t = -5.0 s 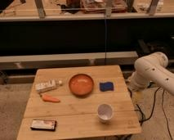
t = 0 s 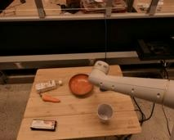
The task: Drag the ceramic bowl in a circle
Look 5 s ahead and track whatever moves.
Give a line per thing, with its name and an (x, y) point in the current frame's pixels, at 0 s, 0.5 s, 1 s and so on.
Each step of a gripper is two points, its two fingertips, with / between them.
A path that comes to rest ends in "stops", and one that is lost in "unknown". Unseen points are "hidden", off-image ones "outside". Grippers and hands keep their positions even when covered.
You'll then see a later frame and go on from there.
robot's right gripper: (98, 85)/(91, 77) (96, 86)/(89, 79) (94, 86)/(86, 80) (85, 85)/(83, 84) (79, 85)/(77, 84) (73, 85)/(71, 84) (66, 87)/(64, 87) (68, 90)/(66, 89) (72, 87)/(63, 85) (85, 80)/(68, 76) (93, 79)/(76, 74)

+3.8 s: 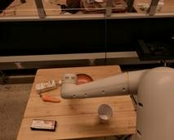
orange ceramic bowl: (81, 85) (81, 85) (81, 85) (81, 86) (81, 88) (80, 89) (80, 91) (80, 93) (79, 94) (79, 96) (78, 98)
robot's right gripper: (69, 91)/(64, 89) (80, 82)/(65, 79) (88, 80)/(72, 75) (98, 77)/(82, 73) (100, 80)/(84, 78) (100, 83)/(85, 82) (99, 84)/(85, 83) (97, 84)/(87, 83) (93, 83)/(91, 83) (88, 84)/(87, 85) (88, 87)/(86, 87)

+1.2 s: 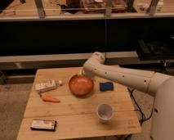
orange ceramic bowl: (81, 85) (81, 87) (81, 88) (80, 90) (80, 92) (79, 93) (79, 95) (79, 97) (78, 98) (78, 100) (77, 102)
robot's right gripper: (93, 79)/(76, 74) (98, 78)/(83, 74) (101, 81)/(86, 79) (99, 84)/(84, 83) (99, 84)/(85, 83) (95, 84)/(89, 83) (93, 84)/(91, 84) (87, 85)/(85, 85) (89, 89)/(88, 89) (90, 93)/(88, 94) (90, 97)/(88, 97)

